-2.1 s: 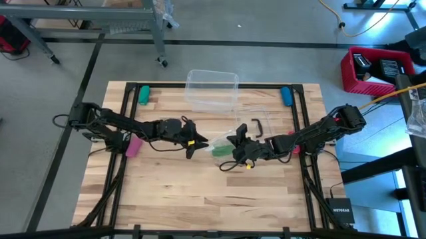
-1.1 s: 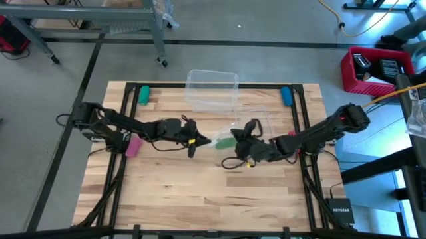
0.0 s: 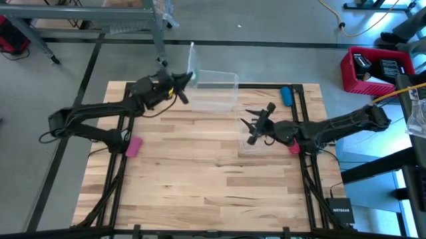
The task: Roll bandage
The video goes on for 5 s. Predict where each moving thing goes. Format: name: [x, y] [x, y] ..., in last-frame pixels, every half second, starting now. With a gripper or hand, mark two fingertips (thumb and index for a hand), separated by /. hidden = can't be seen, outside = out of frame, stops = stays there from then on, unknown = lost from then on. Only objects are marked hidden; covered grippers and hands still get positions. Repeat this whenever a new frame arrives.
clear bag with green bandage roll: [192, 68] [200, 75] [208, 82] [200, 83] [196, 85] [198, 87] [199, 89] [198, 90] [197, 91] [195, 91] [193, 91]
robot's left gripper: [194, 75]/[194, 75] [202, 78]/[202, 78] [205, 88]/[205, 88] [199, 85]/[199, 85] [194, 89]/[194, 89] [194, 89]/[195, 89] [192, 88]/[196, 90] [207, 84]/[210, 87] [208, 87]/[210, 90] [198, 85]/[201, 88] [195, 85]/[198, 88]

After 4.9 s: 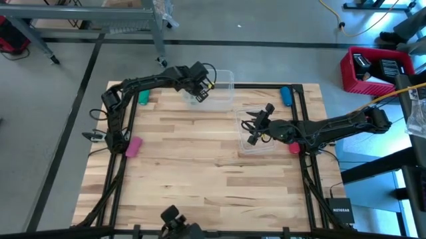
clear lid with black handle: [256, 129] [256, 129] [255, 129] [254, 131] [248, 135] [238, 140] [229, 145] stops
robot's left gripper: [194, 85]/[197, 88] [201, 82]/[204, 86] [211, 81]/[213, 86] [210, 105]/[211, 110] [203, 144]/[204, 149] [204, 155]/[205, 159] [203, 149]/[204, 154] [204, 148]/[205, 152] [207, 149]/[208, 153] [208, 148]/[209, 152] [208, 152]/[209, 156]
robot's right gripper: [243, 120]/[247, 113] [243, 120]/[247, 113] [244, 131]/[247, 123] [245, 148]/[246, 140] [237, 159]/[237, 152] [217, 163]/[216, 155] [239, 155]/[238, 148] [256, 152]/[255, 145] [254, 152]/[251, 146] [249, 154]/[247, 148] [248, 153]/[245, 147]

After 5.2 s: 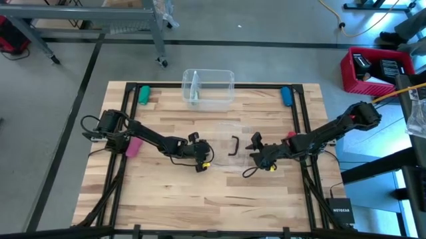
clear lid with black handle: [232, 146] [230, 145] [228, 144] [226, 144] [219, 144] [217, 144] [221, 145] [223, 145] [224, 146] stops
robot's left gripper: [207, 152]/[208, 156] [207, 152]/[208, 156] [208, 152]/[209, 157] [209, 154]/[210, 158] [213, 159]/[214, 164] [212, 158]/[213, 163] [211, 158]/[212, 163] [212, 156]/[212, 161] [209, 147]/[209, 152] [215, 146]/[213, 149] [220, 147]/[218, 150]
robot's right gripper: [248, 154]/[245, 147] [247, 152]/[244, 145] [243, 150]/[240, 143] [233, 153]/[230, 146] [227, 153]/[225, 145] [227, 150]/[225, 143] [230, 143]/[227, 140] [232, 150]/[228, 146] stops

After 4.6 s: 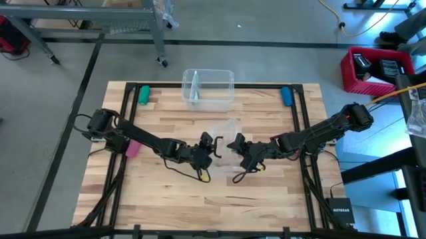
clear lid with black handle: [225, 146] [227, 147] [229, 147] [232, 152] [234, 115] [214, 76] [207, 74] [211, 73] [206, 70] [203, 73] [204, 75]
robot's left gripper: [215, 146]/[213, 150] [221, 149]/[219, 152] [221, 152]/[221, 153] [227, 154]/[227, 156] [231, 120]/[231, 121] [203, 76]/[203, 77] [195, 82]/[195, 83] [201, 76]/[201, 77] [200, 70]/[201, 71] [193, 70]/[193, 72] [198, 74]/[198, 75]
robot's right gripper: [232, 150]/[228, 146] [231, 151]/[227, 147] [234, 151]/[231, 145] [251, 146]/[250, 137] [259, 134]/[261, 125] [257, 130]/[260, 121] [241, 113]/[245, 106] [227, 92]/[231, 86] [218, 91]/[223, 85] [205, 91]/[209, 86] [214, 95]/[218, 89]

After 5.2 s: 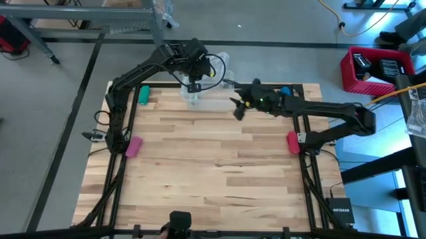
clear lid with black handle: [206, 76] [206, 80] [206, 82] [202, 85] stops
human hand: [170, 238]/[167, 229] [178, 237]/[174, 228] [182, 236]/[178, 226] [186, 236]/[182, 224] [184, 236]/[179, 225] [185, 236]/[181, 224] [187, 236]/[183, 224] [188, 236]/[184, 223] outside outside outside
robot's left gripper: [200, 74]/[200, 76] [203, 78]/[203, 80] [204, 79]/[204, 81] [206, 82]/[206, 84] [203, 82]/[203, 84] [204, 83]/[204, 85] [206, 85]/[206, 87] [208, 80]/[208, 88] [207, 79]/[208, 85] [197, 93]/[197, 96] [187, 113]/[187, 113]
robot's right gripper: [226, 96]/[231, 90] [242, 106]/[246, 100] [234, 104]/[238, 99] [233, 106]/[237, 101] [233, 106]/[237, 101] [233, 106]/[237, 101] [233, 106]/[237, 101] [233, 106]/[237, 101] [234, 106]/[237, 100] [236, 105]/[239, 98] [246, 106]/[248, 99]

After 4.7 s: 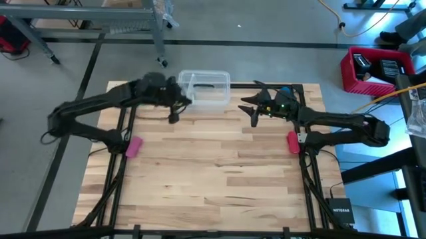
robot's left gripper: [192, 101]/[192, 103] [183, 117]/[183, 117] [174, 119]/[174, 119] [172, 122]/[172, 122] [167, 123]/[167, 123] [164, 124]/[164, 124] stops
robot's right gripper: [238, 106]/[241, 100] [252, 107]/[254, 102] [264, 112]/[264, 111] [270, 111]/[270, 110] [267, 115]/[267, 114] stops

